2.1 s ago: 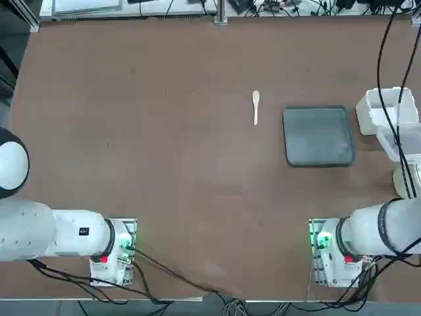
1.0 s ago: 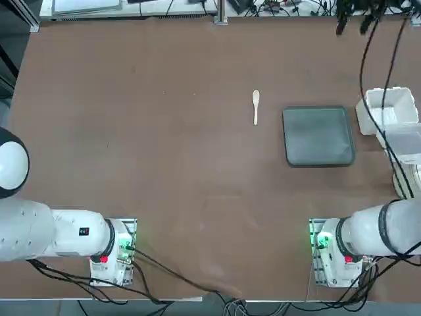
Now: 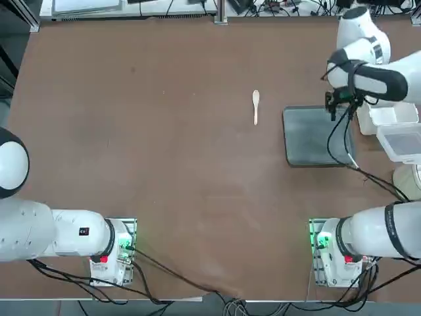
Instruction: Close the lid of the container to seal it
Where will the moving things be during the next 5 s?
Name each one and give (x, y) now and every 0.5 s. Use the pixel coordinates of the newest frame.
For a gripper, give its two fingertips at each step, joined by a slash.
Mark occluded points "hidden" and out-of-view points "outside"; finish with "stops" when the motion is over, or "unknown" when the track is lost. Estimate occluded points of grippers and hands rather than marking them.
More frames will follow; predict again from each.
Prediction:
right gripper: (333, 120)/(351, 120) (347, 141)/(355, 140) (355, 155)/(361, 154) (362, 163)/(368, 161) (370, 162)/(376, 159) (375, 162)/(381, 158) (378, 164)/(384, 160) (381, 163)/(387, 159) (383, 160)/(389, 156) (387, 155)/(393, 152) (389, 149)/(395, 145)

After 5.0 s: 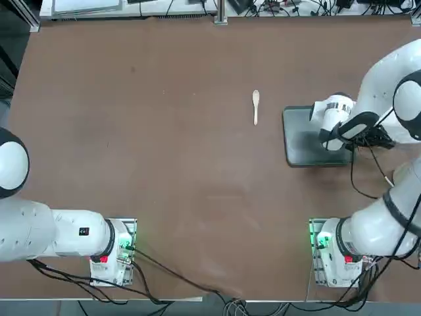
white plastic container with hinged lid: (392, 115) (390, 111) (390, 109) (390, 108) stops
right gripper: (389, 149)/(395, 145) (391, 132)/(396, 128) (393, 115)/(398, 112) (395, 99)/(401, 96) (399, 85)/(405, 83) (402, 77)/(407, 76) (399, 77)/(404, 76) (395, 81)/(400, 80) (391, 84)/(395, 82) (391, 83)/(395, 81) (394, 79)/(399, 78)

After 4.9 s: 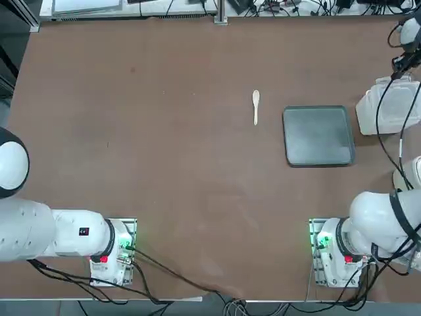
right gripper: (393, 80)/(398, 78) (396, 77)/(401, 76) (394, 86)/(399, 84) (390, 86)/(395, 86) (389, 87)/(394, 86) (389, 87)/(394, 86) (389, 87)/(394, 86) (389, 87)/(394, 86) (389, 85)/(394, 84) (389, 83)/(393, 82) (394, 65)/(399, 66)

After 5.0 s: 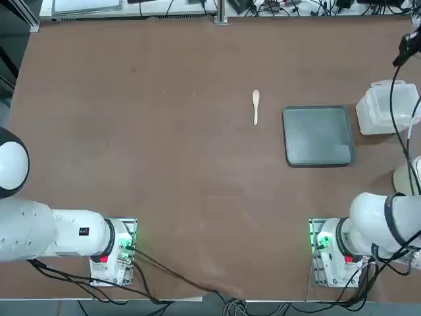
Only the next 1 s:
right gripper: (394, 65)/(399, 66) (382, 45)/(393, 46) (370, 26)/(387, 26)

